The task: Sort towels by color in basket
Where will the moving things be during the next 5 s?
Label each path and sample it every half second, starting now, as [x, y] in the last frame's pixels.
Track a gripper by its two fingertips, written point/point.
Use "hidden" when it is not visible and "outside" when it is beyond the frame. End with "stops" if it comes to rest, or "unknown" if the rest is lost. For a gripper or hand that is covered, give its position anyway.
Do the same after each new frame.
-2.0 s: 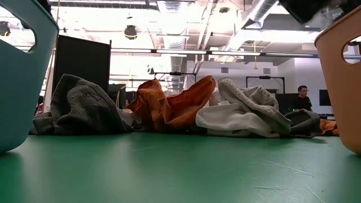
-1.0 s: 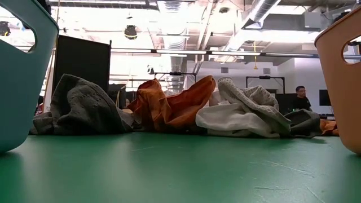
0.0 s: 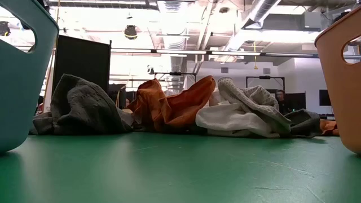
white waffle towel: [254, 107] [254, 107] [254, 107] [255, 107] [256, 106] [257, 106] [272, 94] [294, 73] [336, 23] [353, 48] [353, 51]
robot's left gripper: [47, 24]/[45, 16] [48, 24]/[46, 16] [48, 25]/[46, 17] [50, 23]/[48, 15] [54, 21]/[53, 13] [55, 19]/[54, 10] [54, 20]/[53, 11] [54, 21]/[52, 12] [51, 23]/[48, 16] stops
robot's right gripper: outside outside outside outside [264, 80]/[280, 85] [257, 104]/[257, 104] [265, 29]/[265, 30] outside outside outside outside

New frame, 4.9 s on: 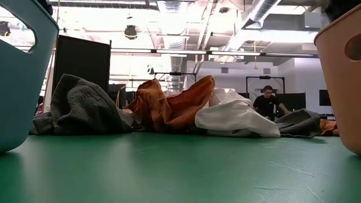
robot's left gripper: [51, 23]/[49, 15] [51, 23]/[49, 15] [52, 23]/[50, 16] [53, 24]/[51, 16] [53, 24]/[51, 16] [52, 24]/[50, 17] [53, 25]/[51, 17] [53, 24]/[50, 17] [53, 25]/[50, 17] [48, 28]/[46, 21] [49, 29]/[47, 22]
robot's right gripper: outside outside outside [356, 45]/outside outside outside outside outside outside outside outside

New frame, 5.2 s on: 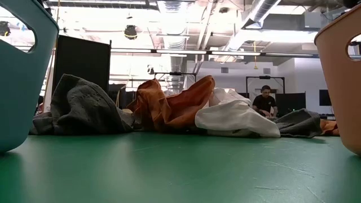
robot's left gripper: [50, 28]/[47, 22] [49, 28]/[48, 21] [49, 28]/[48, 21] [49, 28]/[47, 21] [49, 28]/[47, 21] [47, 27]/[45, 20] [49, 28]/[47, 21] [49, 28]/[47, 21] [49, 28]/[47, 21] [66, 20]/[65, 12] [63, 13]/[63, 4]
robot's right gripper: outside outside outside outside outside outside outside outside outside [270, 84]/[285, 90] [225, 112]/[236, 115]

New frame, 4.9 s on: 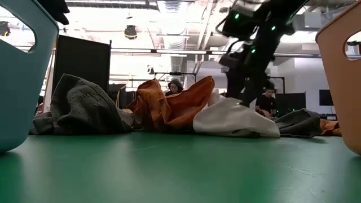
orange plastic basket: [342, 78] [342, 78] [342, 78] [342, 78] [342, 78] [342, 78] [345, 73] [356, 46] [350, 61] [344, 75] [340, 84]
dark gray towel: [297, 124] [301, 125] [304, 125] stops
robot's left gripper: [66, 15]/[66, 6] [59, 11]/[60, 0] outside outside outside outside [75, 1]/outside [74, 2]/outside [74, 2]/outside [73, 4]/outside [71, 6]/outside
robot's right gripper: [226, 105]/[239, 109] [240, 118]/[240, 118] [242, 20]/[242, 22] outside outside outside outside outside outside outside outside

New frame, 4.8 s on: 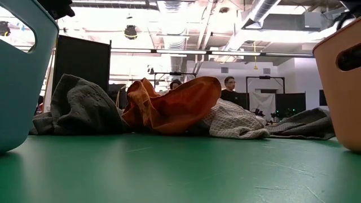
orange plastic basket: [340, 84] [340, 84] [340, 84] [340, 84] [340, 84] [340, 84] [342, 84] [344, 83] [347, 82] stops
robot's right gripper: outside outside outside outside outside outside outside outside outside outside [310, 56]/[330, 73]

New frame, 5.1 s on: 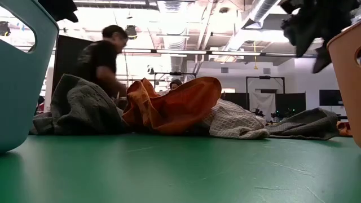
orange towel: [170, 107] [170, 107] [170, 107] [170, 107] [168, 107] [159, 102] [146, 72] [129, 45] [59, 41] hidden hidden
robot's left gripper: [76, 14]/[76, 5] [104, 41]/[106, 34] [161, 45]/[164, 38] [199, 54]/[204, 49] [176, 101]/[178, 103] [155, 107]/[155, 107] outside outside outside outside outside
robot's right gripper: [297, 60]/[315, 76] [272, 61]/[286, 76] [274, 39]/[281, 57] [276, 39]/[280, 56] [272, 41]/[276, 57] [263, 40]/[267, 55] [256, 41]/[260, 54] [238, 57]/[245, 66] [234, 67]/[242, 75] [235, 70]/[243, 77] [240, 75]/[248, 81]

